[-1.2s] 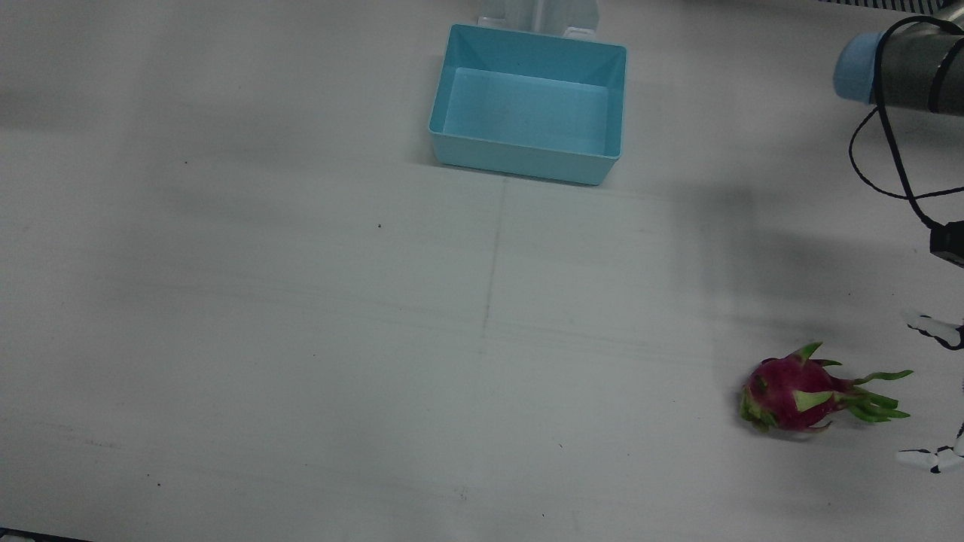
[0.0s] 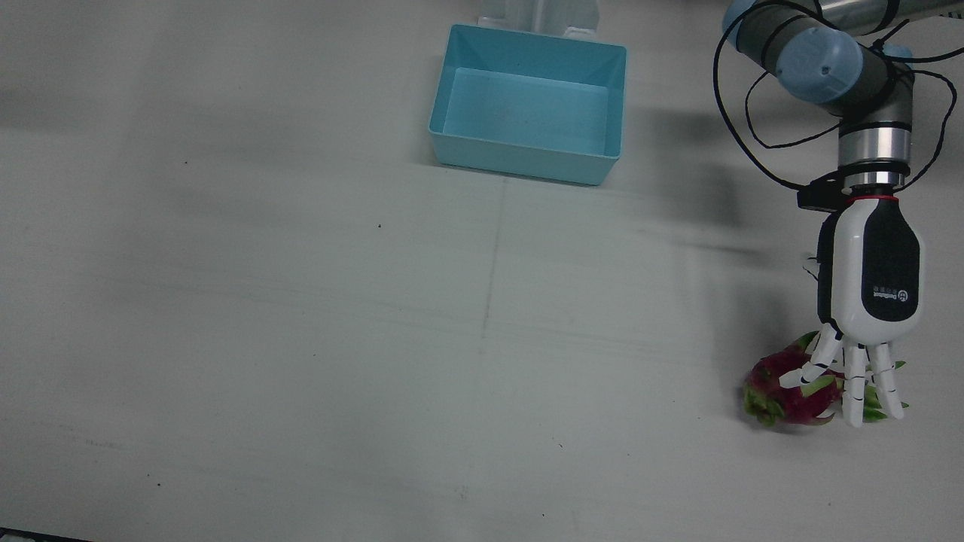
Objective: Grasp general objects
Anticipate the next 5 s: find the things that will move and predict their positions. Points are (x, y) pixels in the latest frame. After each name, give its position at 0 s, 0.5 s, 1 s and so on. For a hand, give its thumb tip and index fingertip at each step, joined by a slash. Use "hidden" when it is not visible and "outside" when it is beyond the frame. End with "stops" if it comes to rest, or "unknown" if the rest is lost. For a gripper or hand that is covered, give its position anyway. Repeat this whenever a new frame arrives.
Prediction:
white five-fingered robot hand: (806, 259)/(782, 382) (816, 273)/(797, 403) (826, 287)/(811, 424) (831, 295)/(819, 435) outside outside outside outside (825, 343)/(749, 425) (814, 342)/(738, 419) (802, 341)/(728, 414)

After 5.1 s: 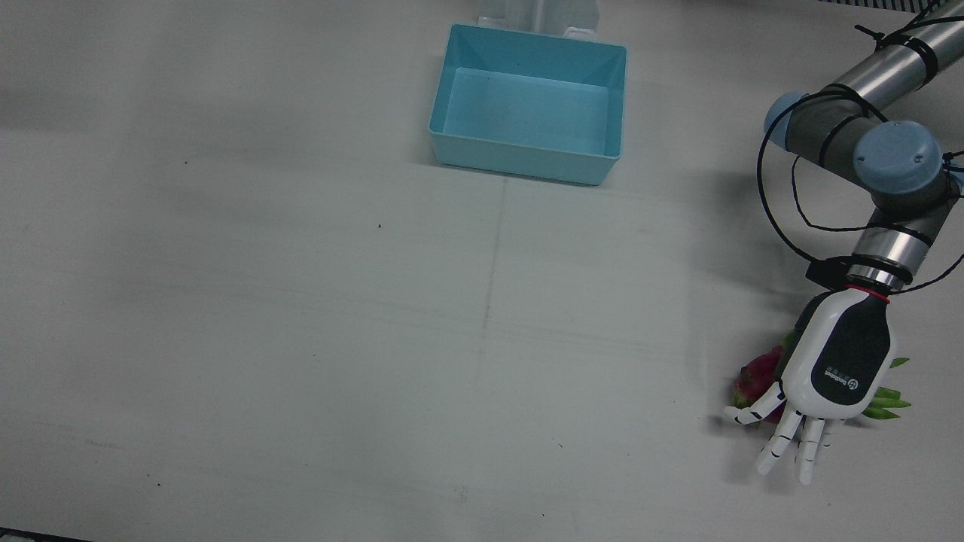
pink dragon fruit with green leaves: (798, 387) (797, 387) (791, 384) (776, 378) (710, 355) (675, 300) (660, 223) (630, 152) (599, 81) (584, 48) (572, 52)
white five-fingered robot hand: (800, 340)/(726, 413) (797, 344)/(733, 397) (790, 345)/(736, 384) (776, 340)/(732, 376) (718, 322)/(667, 342) (682, 265)/(628, 275) (660, 182)/(607, 185) (625, 112)/(578, 114) (590, 43)/(548, 43) (572, 12)/(528, 14) (566, 17)/(514, 23)

